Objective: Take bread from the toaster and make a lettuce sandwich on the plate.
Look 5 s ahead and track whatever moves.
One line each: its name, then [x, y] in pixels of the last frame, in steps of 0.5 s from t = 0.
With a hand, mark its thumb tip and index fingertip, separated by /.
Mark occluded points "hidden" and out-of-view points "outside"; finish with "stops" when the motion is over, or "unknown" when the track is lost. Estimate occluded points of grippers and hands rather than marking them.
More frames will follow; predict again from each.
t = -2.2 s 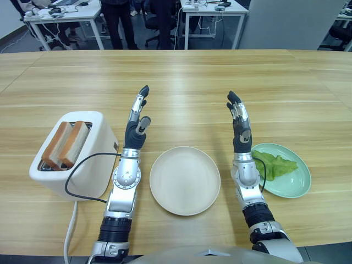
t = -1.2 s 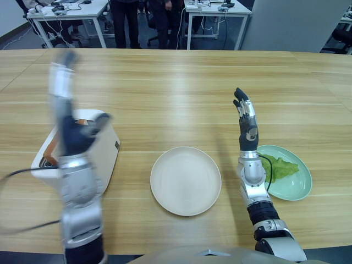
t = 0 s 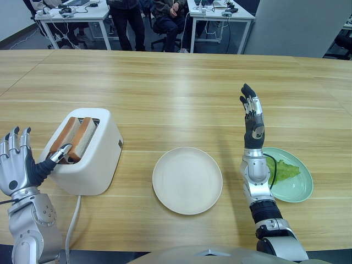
slice of white bread: [65, 141] [65, 141] [65, 139] [71, 136] [72, 129] [64, 109] [96, 90] [151, 98] [183, 143] [187, 157] [192, 171]
left robot hand: [70, 145]/[29, 128] [73, 145]/[32, 129] [59, 145]/[46, 144] [67, 141]/[55, 137] [70, 126]/[57, 122] [60, 100]/[44, 94] [88, 74]/[73, 65] [140, 78]/[130, 68] [175, 124]/[168, 119] [180, 138]/[174, 133] [185, 151]/[179, 147]
right robot hand: [261, 128]/[245, 84] [262, 128]/[246, 84] [263, 129]/[247, 84] [261, 129]/[245, 84] [258, 129]/[243, 84] [256, 130]/[240, 86] [257, 125]/[243, 82] [262, 119]/[250, 75] [267, 114]/[255, 71] [266, 115]/[253, 71] [265, 116]/[252, 71]

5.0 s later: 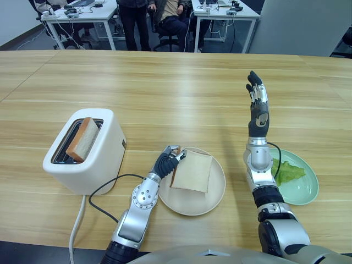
slice of white bread: [192, 171] [193, 178] [194, 182] stops
green lettuce leaf: [277, 170] [277, 170] [277, 170] [277, 169] [276, 168] [276, 168] [275, 165] [274, 164] [273, 163] [246, 162] [219, 162]
left robot hand: [185, 151]/[179, 147] [178, 146]/[170, 134] [162, 132]/[150, 109] [144, 116]/[127, 86] [146, 119]/[131, 90] [155, 124]/[141, 96] [156, 124]/[143, 97] [158, 125]/[144, 99] stops
right robot hand: [265, 116]/[252, 71] [265, 116]/[252, 71] [274, 118]/[265, 71] [287, 138]/[286, 95] [283, 173]/[287, 144] [275, 179]/[275, 153] [278, 175]/[278, 158] [281, 168]/[279, 157] [283, 162]/[279, 153] [256, 160]/[251, 151] [229, 158]/[223, 149]

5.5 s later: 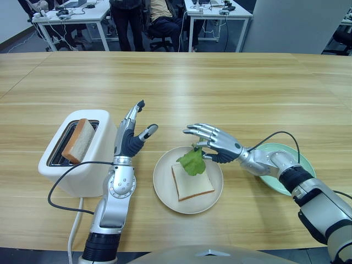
slice of white bread: [79, 144] [79, 144] [79, 144] [79, 144] [79, 144] [79, 144] [79, 144] [79, 144] [78, 124] [76, 104] [89, 95]
green lettuce leaf: [193, 161] [191, 168] [189, 175] [187, 178] [190, 177] stops
left robot hand: [157, 127]/[143, 101] [157, 127]/[143, 101] [158, 127]/[144, 102] [159, 127]/[145, 103] [158, 127]/[145, 103] [122, 127]/[98, 102] [61, 127]/[20, 101] [99, 146]/[72, 128] [88, 125]/[66, 110] [78, 104]/[59, 91] [82, 93]/[68, 82]
right robot hand: [202, 156]/[195, 147] [200, 162]/[192, 154] [198, 168]/[189, 161] [197, 180]/[181, 161] [200, 185]/[179, 154] [213, 163]/[199, 128] [232, 131]/[227, 90] [232, 132]/[227, 91] [230, 133]/[226, 92] [229, 134]/[224, 94] [228, 134]/[224, 95]

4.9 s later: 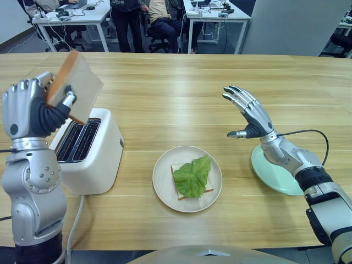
slice of white bread: [75, 88] [141, 122] [185, 149] [195, 166] [194, 168] [193, 171] [194, 174] stops
left robot hand: [69, 87]/[54, 76] [135, 114]/[126, 105] [177, 136]/[175, 128] [186, 151]/[189, 144] [188, 154]/[184, 147] [188, 157]/[184, 151] [187, 154]/[180, 152] [186, 137]/[183, 116] [180, 118]/[172, 88] [174, 154]/[170, 131] [168, 204]/[170, 192]
right robot hand: [228, 135]/[223, 95] [229, 133]/[225, 94] [229, 148]/[217, 111] [227, 186]/[195, 154] [226, 195]/[190, 170] [221, 196]/[188, 175] [219, 195]/[188, 178] [220, 194]/[189, 179] [219, 185]/[188, 167] [222, 198]/[200, 185] [226, 217]/[215, 212]

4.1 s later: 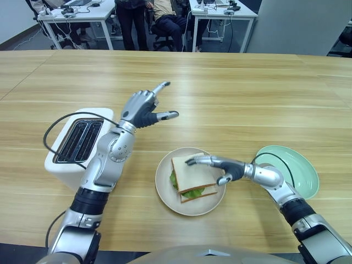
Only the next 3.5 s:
slice of white bread: [194, 182] [195, 183] [197, 184] [197, 180] [197, 168] [196, 158] [195, 149] [195, 149]
slice of white bread: [194, 174] [194, 174] [195, 175] [195, 170] [195, 159] [194, 150] [193, 141] [193, 141]
green lettuce leaf: [190, 178] [191, 179] [191, 179] [192, 175] [192, 163] [191, 154] [190, 145] [190, 145]
round beige plate: [188, 180] [190, 182] [191, 183] [193, 179] [193, 167] [192, 157] [190, 147] [190, 147]
left robot hand: [178, 114]/[169, 83] [173, 164]/[170, 143] [167, 214]/[170, 204] [165, 234]/[170, 230] [167, 209]/[170, 205] [166, 187]/[169, 183] [164, 167]/[168, 161] [145, 125]/[151, 101]
right robot hand: [218, 183]/[188, 164] [223, 202]/[203, 191] [227, 221]/[218, 217] [226, 226]/[223, 226] [218, 211]/[214, 210] [214, 199]/[210, 197] [211, 188]/[207, 185] [240, 115]/[213, 94]

